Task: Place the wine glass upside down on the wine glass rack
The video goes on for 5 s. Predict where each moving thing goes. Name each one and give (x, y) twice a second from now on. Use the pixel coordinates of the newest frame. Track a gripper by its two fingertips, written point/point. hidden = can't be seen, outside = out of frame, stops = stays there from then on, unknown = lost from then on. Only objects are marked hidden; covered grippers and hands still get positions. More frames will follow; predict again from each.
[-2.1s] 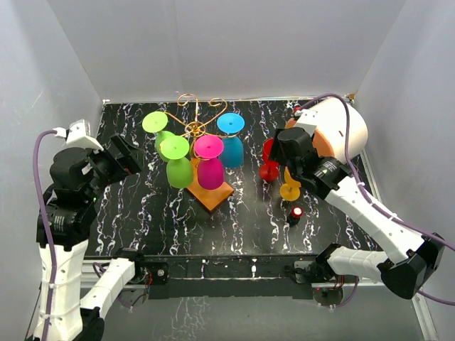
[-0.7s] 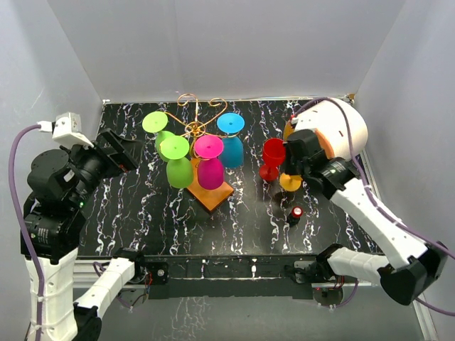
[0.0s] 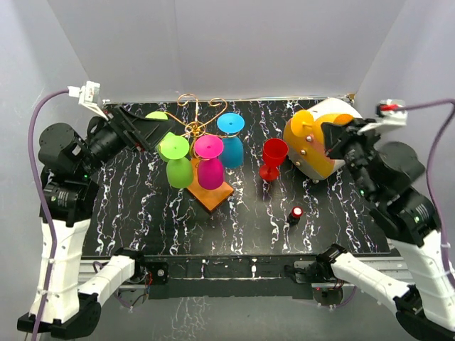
yellow wine glass: (323, 126) (314, 104) (299, 102) (295, 107) (287, 111) (281, 114) (278, 114) (256, 122) (255, 143) (254, 153) (252, 153)
robot's left gripper: (160, 121)/(174, 121) (187, 100)/(190, 92) (250, 117)/(255, 111) (261, 107)/(265, 103) (262, 98)/(262, 96) (263, 94)/(263, 93) (262, 92)/(262, 92) (240, 94)/(241, 94) (260, 132)/(261, 133) (261, 144)/(261, 146) (261, 147)/(261, 149)
robot's right gripper: (323, 122)/(324, 123) (317, 111)/(318, 110) (314, 111)/(315, 111) (310, 116)/(310, 116) (299, 122)/(300, 121) (288, 130)/(289, 129) (283, 137)/(287, 131) (307, 149)/(315, 141) (296, 135)/(301, 128) (279, 134)/(279, 132) (267, 133)/(267, 134)

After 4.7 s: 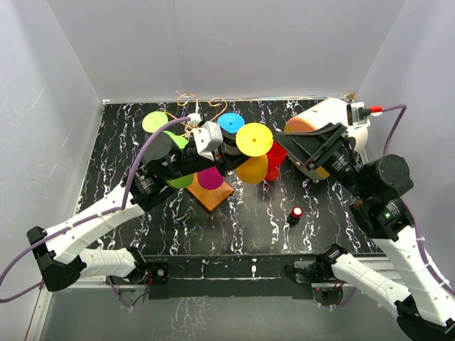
yellow wine glass: (252, 153) (252, 153) (251, 153) (256, 146) (257, 134) (253, 123) (242, 108) (222, 103) (211, 110) (213, 112) (221, 110)
robot's left gripper: (261, 146)/(262, 148) (261, 149)/(262, 151) (259, 149)/(259, 151) (254, 139)/(261, 159) (243, 136)/(255, 157) (199, 132)/(216, 145) (159, 141)/(177, 152) (155, 151)/(173, 159) stops
robot's right gripper: (273, 133)/(273, 133) (267, 132)/(267, 133) (264, 133)/(264, 133) (264, 132)/(264, 132) (282, 118)/(282, 119) (259, 105)/(260, 105) (244, 84)/(245, 85) (223, 81)/(223, 81) (212, 88)/(212, 89) (215, 92)/(215, 93) (224, 90)/(224, 91)

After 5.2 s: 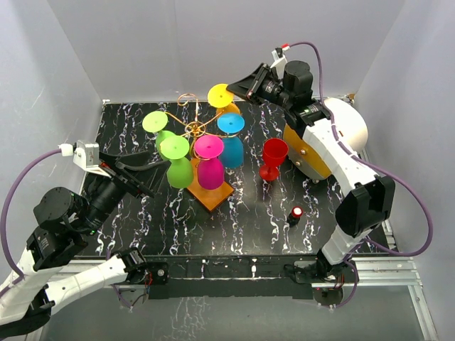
yellow wine glass: (225, 108) (218, 113) (216, 114) stops
red wine glass: (273, 158) (273, 158) (273, 158) (273, 158) (273, 158) (273, 158) (273, 158) (273, 156) (276, 147) (286, 126) (298, 112)
robot's left gripper: (153, 152)/(170, 160) (152, 152)/(169, 159) (152, 152)/(169, 159) (152, 152)/(169, 159) (154, 157)/(171, 164) (159, 163)/(178, 172) (160, 163)/(182, 174) (159, 164)/(182, 175) (172, 163)/(190, 178) (227, 146)/(240, 153) (256, 127)/(267, 127)
robot's right gripper: (228, 87)/(228, 88) (223, 92)/(224, 93) (221, 92)/(222, 93) (219, 92)/(225, 98) (247, 93)/(256, 101) (269, 141)/(282, 142) (259, 155)/(269, 154) (262, 155)/(264, 155) (269, 143)/(270, 143) (290, 130)/(291, 129) (310, 122)/(311, 122)

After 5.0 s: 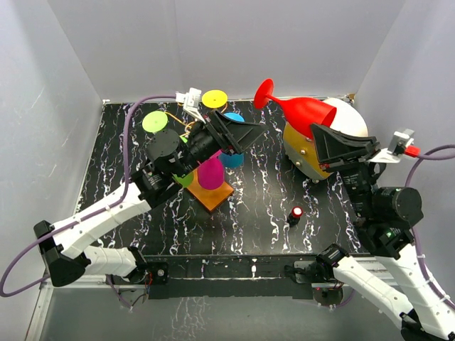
red wine glass: (299, 111) (291, 113) (284, 114) (272, 115) (266, 119) (239, 143) (233, 178) (230, 179) (236, 176) (243, 172) (248, 170)
robot's left gripper: (256, 125)/(266, 125) (264, 110)/(270, 108) (260, 98)/(262, 97) (255, 91)/(255, 91) (252, 93)/(253, 94) (230, 124)/(231, 124) (239, 169)/(239, 171) (238, 172)/(238, 174) (241, 173)/(241, 175) (237, 170)/(245, 186) (242, 176)/(246, 180)
robot's right gripper: (311, 122)/(312, 122) (309, 125)/(309, 124) (303, 126)/(303, 125) (286, 135)/(286, 134) (282, 144)/(287, 136) (309, 128)/(318, 124) (263, 132)/(270, 128) (247, 153)/(250, 152) (243, 161)/(243, 161) (249, 160)/(249, 160) (256, 159)/(257, 159)

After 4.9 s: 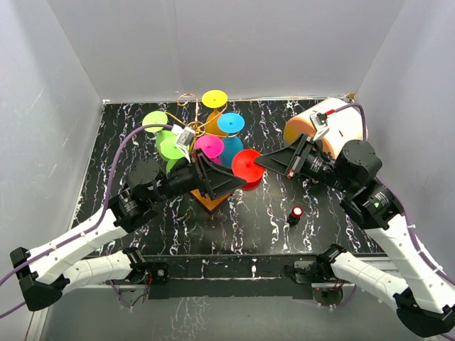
red wine glass: (247, 170) (251, 170) (250, 167) (264, 143) (268, 122) (251, 91) (207, 70) (176, 78) (162, 87) (165, 100) (173, 106)
robot's left gripper: (242, 176)/(246, 181) (243, 170)/(244, 170) (249, 164)/(249, 164) (263, 138)/(263, 138) (266, 99)/(266, 99) (251, 68)/(251, 68) (196, 48)/(196, 48) (165, 57)/(165, 57) (149, 66)/(149, 65) (153, 79)/(153, 79) (157, 86)/(157, 86)
robot's right gripper: (256, 159)/(256, 159) (260, 162)/(260, 162) (258, 160)/(259, 160) (285, 145)/(291, 148) (312, 139)/(317, 144) (306, 140)/(312, 144) (301, 140)/(307, 143) (300, 139)/(306, 142) (300, 139)/(306, 142) (297, 139)/(303, 142) (295, 139)/(301, 143)

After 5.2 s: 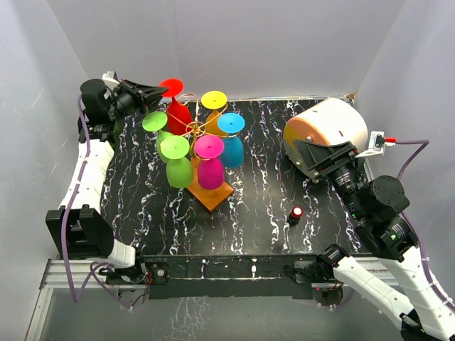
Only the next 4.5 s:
red wine glass: (176, 109) (180, 113) (186, 116) (192, 114) (194, 109) (188, 107) (182, 110) (180, 113) (182, 116) (184, 116)
robot's left gripper: (167, 89)/(167, 89) (171, 95)/(171, 95) (181, 97)/(181, 97) (184, 94)/(184, 94) (188, 88)/(188, 88) (185, 87)/(185, 87) (178, 91)/(178, 91) (176, 93)/(176, 92) (170, 95)/(171, 92) (147, 97)/(159, 84)

